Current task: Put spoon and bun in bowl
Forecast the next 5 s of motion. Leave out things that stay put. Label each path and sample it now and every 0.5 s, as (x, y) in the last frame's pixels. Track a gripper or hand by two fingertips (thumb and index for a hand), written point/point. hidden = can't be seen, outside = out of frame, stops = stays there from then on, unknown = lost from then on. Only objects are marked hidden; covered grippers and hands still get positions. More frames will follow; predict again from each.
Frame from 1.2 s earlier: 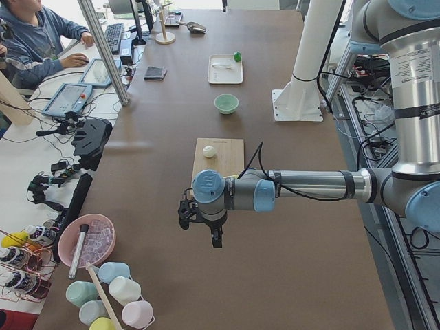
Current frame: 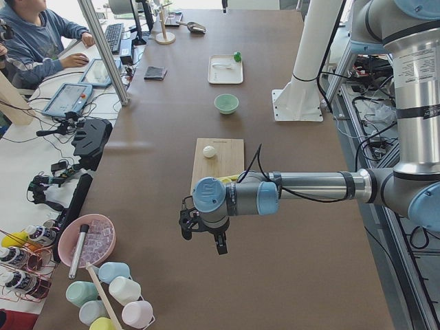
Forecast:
white spoon: (223, 66) (223, 66) (223, 66) (223, 66) (223, 66) (223, 66) (222, 67) (221, 67) (220, 68) (220, 73) (224, 81)
hand on the right: (83, 43)/(87, 47) (92, 39)/(97, 41) (101, 35)/(108, 35) (110, 30)/(118, 29) stops
robot's left gripper: (223, 248)/(219, 223) (222, 246)/(217, 221) (219, 244)/(215, 219) (217, 242)/(213, 218) (217, 243)/(214, 219) (217, 243)/(214, 219) (217, 243)/(214, 219) (217, 243)/(214, 219) (217, 241)/(213, 217) (214, 227)/(213, 205) (206, 218)/(206, 197)
robot's right gripper: (224, 11)/(225, 6) (224, 12)/(225, 7) (222, 19)/(225, 14) (217, 39)/(221, 33) (223, 56)/(225, 49) (222, 65)/(224, 58) (220, 66)/(222, 61) (219, 66)/(220, 65) (216, 68)/(217, 67) (214, 72)/(216, 71) (218, 77)/(220, 76)

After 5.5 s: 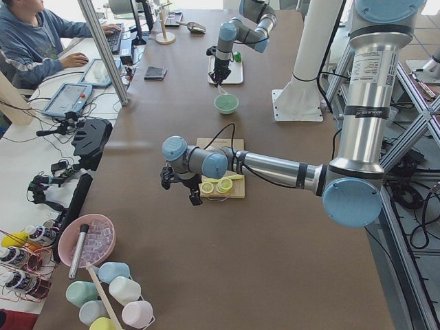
white spoon: (223, 91) (224, 98) (224, 102) (224, 102) (224, 102) (224, 102) (224, 102) (224, 102) hidden hidden hidden
round white bun: (209, 151) hidden hidden hidden hidden (210, 145) (215, 125) (219, 104) hidden hidden hidden
robot's left gripper: (200, 203)/(200, 184) (203, 192)/(202, 175) (209, 172)/(204, 156) (211, 158)/(206, 144) (213, 156)/(209, 145) (212, 148)/(211, 146) (214, 122)/(213, 121) (223, 99)/(222, 98) (235, 101)/(228, 95) (229, 115)/(221, 104) (207, 153)/(205, 138)
robot's right gripper: (216, 85)/(218, 84) (215, 88)/(220, 87) (216, 82)/(228, 78) (215, 72)/(226, 67) (214, 69)/(224, 64) (213, 68)/(223, 62) (212, 64)/(223, 59) (214, 58)/(224, 53) (214, 56)/(224, 51) (214, 53)/(223, 47) (212, 44)/(218, 37)

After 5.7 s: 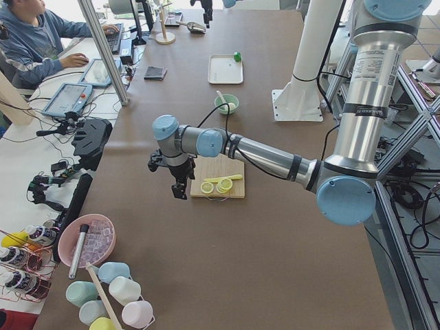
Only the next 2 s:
robot's left gripper: (185, 200)/(193, 182) (184, 244)/(192, 220) (185, 261)/(191, 235) stops
robot's right gripper: (207, 27)/(210, 19) (212, 12)/(214, 6) (215, 9)/(217, 3) stops

